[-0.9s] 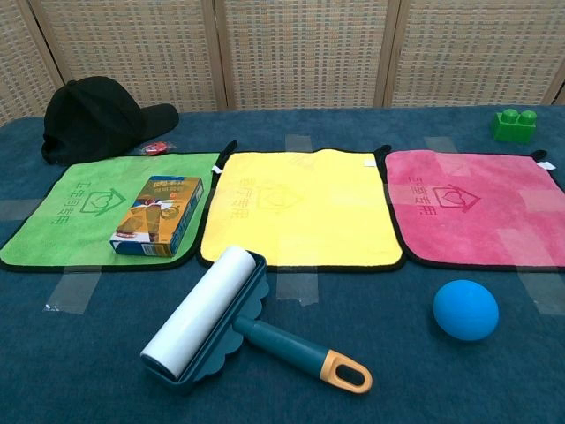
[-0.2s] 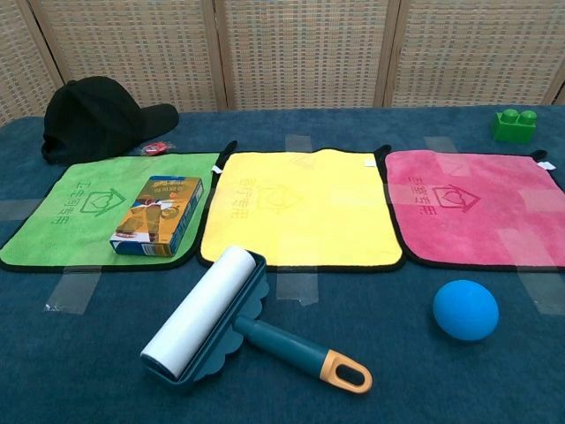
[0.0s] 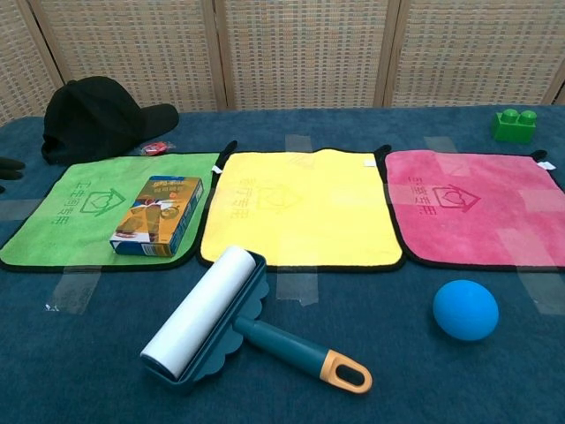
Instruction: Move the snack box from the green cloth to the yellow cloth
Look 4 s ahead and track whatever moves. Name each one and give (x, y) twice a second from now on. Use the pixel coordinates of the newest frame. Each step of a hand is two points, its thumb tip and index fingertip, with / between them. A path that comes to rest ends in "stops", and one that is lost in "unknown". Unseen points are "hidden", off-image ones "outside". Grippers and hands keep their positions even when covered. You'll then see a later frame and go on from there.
orange and blue snack box: (158, 216) (158, 216) (161, 215) (189, 204) (224, 197) (257, 190) (270, 184) stops
black and silver robot hand: (0, 201)/(25, 165) (102, 220)/(125, 178) (122, 225)/(147, 183) (156, 215)/(181, 175) (194, 207)/(221, 169) (237, 206)/(266, 169) (272, 196)/(298, 162) (205, 152)/(234, 103) outside

